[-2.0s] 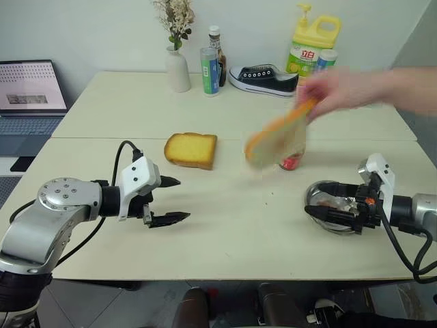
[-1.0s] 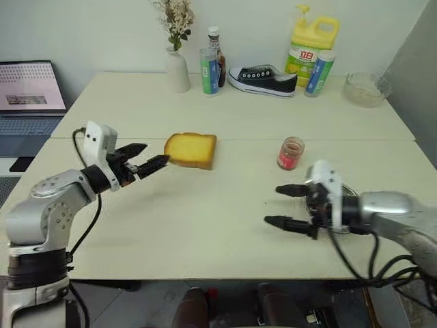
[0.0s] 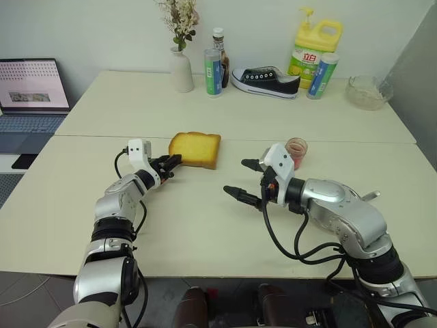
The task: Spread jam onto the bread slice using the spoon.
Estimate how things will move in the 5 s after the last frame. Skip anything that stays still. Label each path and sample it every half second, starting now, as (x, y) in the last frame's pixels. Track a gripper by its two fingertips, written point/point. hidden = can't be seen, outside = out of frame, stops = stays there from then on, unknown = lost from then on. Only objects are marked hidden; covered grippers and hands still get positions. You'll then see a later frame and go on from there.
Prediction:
toasted bread slice: (192, 149) (200, 146) (237, 186) (242, 210) (246, 200) (246, 203) (246, 206) stops
left gripper: (176, 156)/(182, 157) (178, 145)/(180, 148) (210, 161)/(213, 164) (229, 182)/(231, 187) (239, 171)/(240, 180) (250, 167)/(249, 189) (262, 164)/(258, 197) (271, 167)/(270, 205) (274, 168)/(276, 206) (276, 168)/(278, 206) (278, 167)/(280, 206)
right gripper: (241, 162)/(223, 188) (249, 159)/(231, 184) (285, 177)/(274, 213) (289, 187)/(277, 220) (307, 192)/(292, 219) (345, 203)/(325, 218) (382, 214)/(359, 218) (379, 206)/(376, 209) (365, 188)/(362, 190) (360, 179)/(357, 182) (365, 179)/(362, 182)

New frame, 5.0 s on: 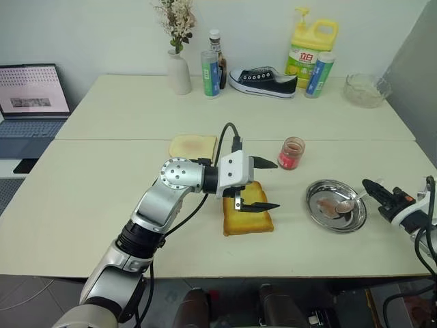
metal spoon: (356, 197) (341, 168) (313, 134) (302, 136) (296, 143) (298, 142) (303, 137) (308, 136) (312, 135) (288, 153) (264, 171)
left gripper: (278, 167)/(280, 206) (269, 160)/(275, 195) (255, 145)/(271, 171) (249, 141)/(268, 166) (248, 141)/(267, 166) (248, 139)/(268, 165) (249, 139)/(268, 164) (249, 139)/(268, 165) (251, 139)/(269, 165) (231, 164)/(243, 194) (211, 190)/(216, 222)
right gripper: (365, 179)/(362, 182) (349, 147)/(347, 150) (318, 113)/(315, 116) (303, 114)/(299, 116) (294, 126)/(289, 129) (299, 127)/(295, 129) (311, 122)/(307, 124) (320, 120)/(316, 122) (329, 118)/(324, 121) (297, 133)/(293, 136) (264, 148)/(262, 151)

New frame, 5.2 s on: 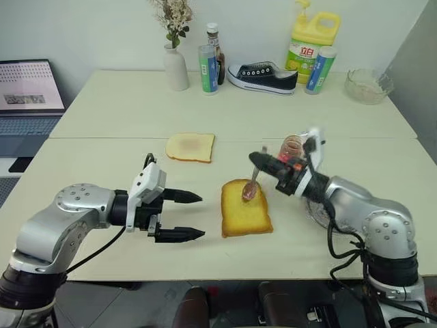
metal spoon: (254, 178) (246, 190) (252, 177) (246, 195) (243, 196) (251, 178) (250, 186) (250, 193) (256, 184) (253, 205) (272, 188)
left gripper: (203, 200)/(206, 233) (198, 194)/(205, 226) (202, 191)/(209, 222) (204, 194)/(211, 227) (204, 198)/(211, 231) (205, 195)/(211, 228) (206, 194)/(212, 227) (207, 194)/(213, 227) (208, 194)/(214, 228) (209, 193)/(215, 228) (228, 186)/(232, 222)
right gripper: (251, 154)/(249, 156) (242, 168)/(240, 171) (249, 155)/(247, 158) (243, 172)/(241, 175) (241, 174)/(239, 177) (249, 156)/(248, 159) (248, 164)/(246, 166) (247, 170)/(245, 173) (254, 163)/(252, 166) (249, 182)/(248, 185) (272, 165)/(270, 168)

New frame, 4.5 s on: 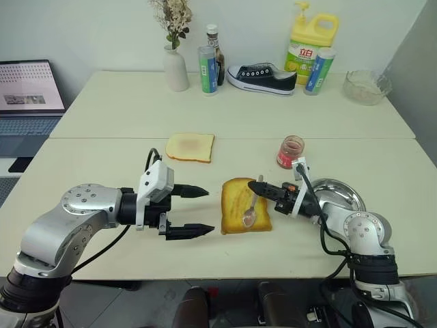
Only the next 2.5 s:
metal spoon: (253, 205) (272, 188) (291, 171) (334, 171) (364, 189) (349, 198)
left gripper: (209, 193)/(215, 228) (228, 186)/(232, 222) (247, 179)/(250, 217) (268, 177)/(269, 215) (285, 182)/(284, 218) (290, 184)/(289, 220)
right gripper: (249, 182)/(248, 185) (272, 165)/(270, 168) (294, 147)/(293, 150) (342, 148)/(339, 151) (377, 170)/(373, 173) (367, 175)/(363, 178)

